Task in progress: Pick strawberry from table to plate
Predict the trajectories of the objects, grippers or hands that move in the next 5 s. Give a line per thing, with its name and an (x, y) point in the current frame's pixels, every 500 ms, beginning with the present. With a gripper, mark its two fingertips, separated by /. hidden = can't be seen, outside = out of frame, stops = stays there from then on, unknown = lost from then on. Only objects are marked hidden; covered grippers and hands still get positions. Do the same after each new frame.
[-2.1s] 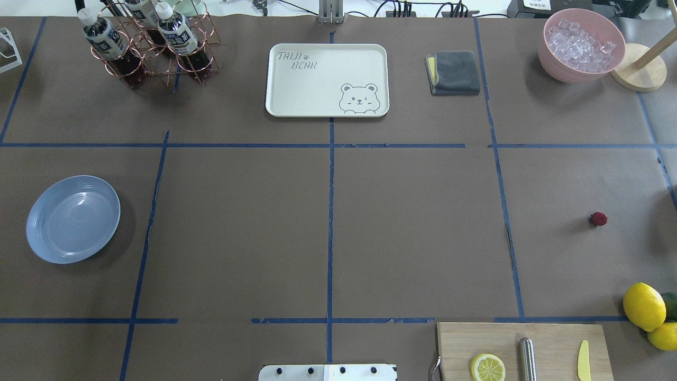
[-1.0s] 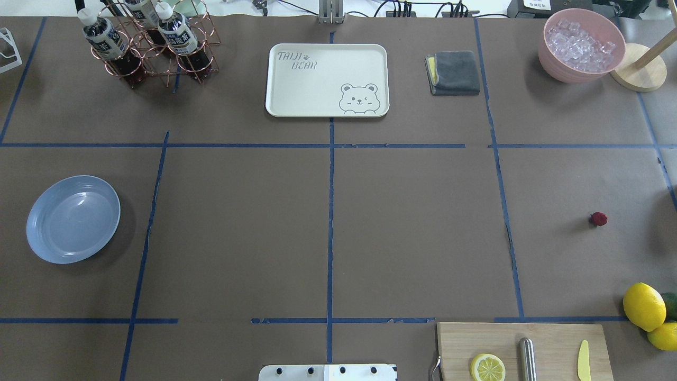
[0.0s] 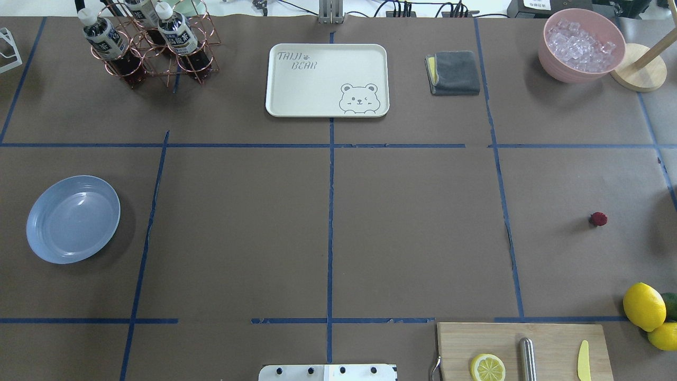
blue plate: (73, 219) (73, 219) (73, 219) (73, 219) (73, 219) (73, 219) (73, 219) (73, 219) (76, 219) (85, 218) (114, 213)
robot's left gripper: outside outside outside outside/(10, 189) (19, 176)/(50, 185) (35, 188)/(63, 198) (39, 193)/(64, 202) (41, 199)/(63, 208) (45, 203)/(60, 209) (55, 205)/(58, 206) (79, 201)/(80, 201)

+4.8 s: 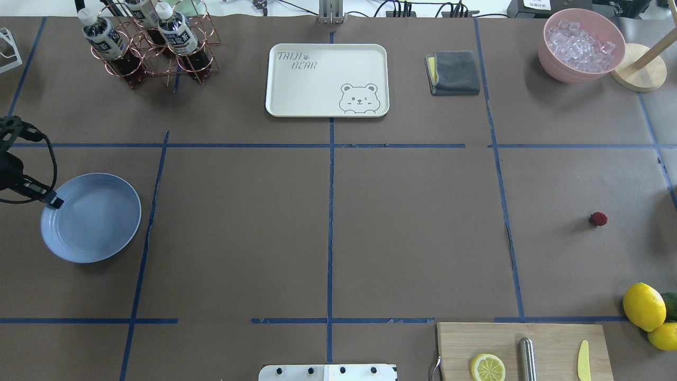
blue plate: (91, 217) (152, 206) (224, 212) (305, 228) (335, 233) stops
robot's left gripper: (69, 204)/(70, 205) (102, 196)/(104, 196) (214, 215)/(216, 214) (289, 238)/(291, 238) (295, 240)/(297, 239) (293, 239)/(295, 239) (292, 238)/(294, 238) (277, 235)/(302, 228) (270, 232)/(303, 223) stops
robot's right gripper: outside outside outside outside outside outside outside outside (660, 209)/outside (621, 214)/(657, 209) (604, 215)/(640, 212)

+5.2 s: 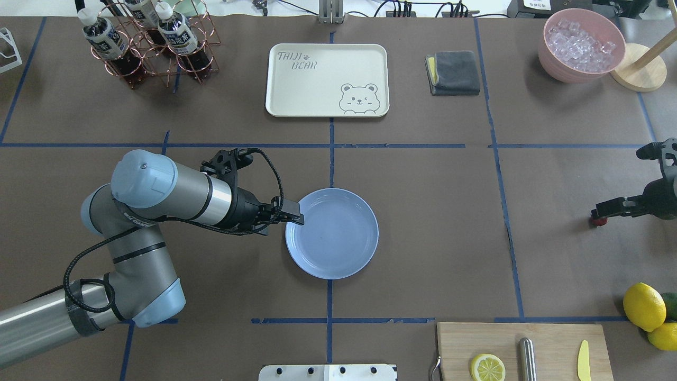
red strawberry: (598, 219) (598, 219) (598, 219) (598, 219) (589, 215) (553, 202) (482, 193) hidden hidden hidden hidden
robot's left gripper: (270, 230)/(303, 221) (270, 229)/(303, 220) (270, 228)/(303, 219) (270, 228)/(302, 218) (270, 228)/(302, 219) (270, 228)/(302, 217) (266, 229)/(299, 218) (247, 216)/(280, 204) (183, 201)/(214, 191) (169, 201)/(200, 192) (168, 201)/(200, 192)
robot's right gripper: (596, 216)/(632, 213) (591, 219)/(627, 216) (583, 219)/(618, 216) (586, 219)/(609, 217) (584, 214)/(596, 213) (545, 200)/(558, 200) (449, 191)/(462, 194) (359, 200)/(373, 205) (324, 218)/(338, 224) (325, 228)/(338, 233) (326, 227)/(339, 232)

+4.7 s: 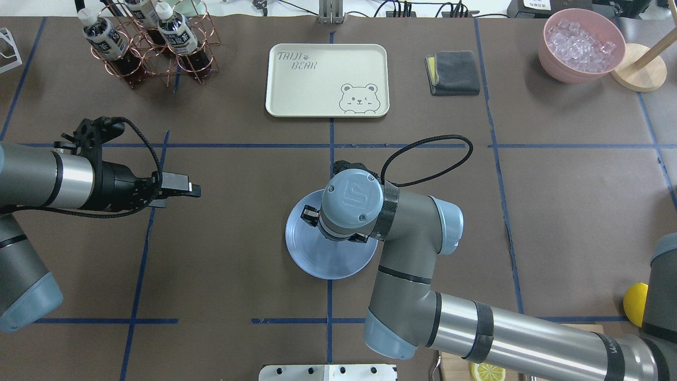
robot's left gripper: (168, 201)/(200, 192) (169, 201)/(200, 192) (169, 201)/(200, 191) (168, 201)/(200, 192) (169, 201)/(200, 192) (169, 201)/(200, 192) (169, 201)/(200, 192) (168, 201)/(200, 192) (167, 201)/(199, 192) (148, 199)/(179, 195) (81, 197)/(113, 206)
robot's right gripper: (325, 228)/(338, 233) (326, 226)/(339, 231) (327, 226)/(340, 231) (328, 226)/(341, 231) (326, 225)/(339, 230) (326, 225)/(339, 230) (326, 226)/(339, 230) (322, 224)/(346, 232) (315, 214)/(352, 228) (361, 199)/(401, 213) (475, 193)/(519, 198)

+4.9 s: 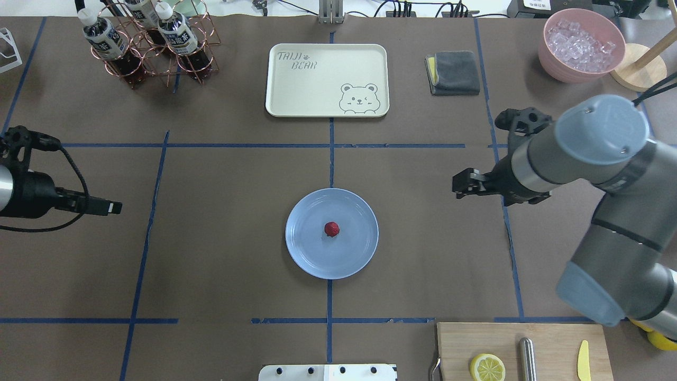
robot's left gripper: (90, 198)/(122, 207) outside/(19, 178) outside outside outside outside outside outside outside outside outside
robot's right gripper: (462, 194)/(506, 201) (594, 177)/(639, 175) outside outside outside outside outside stops

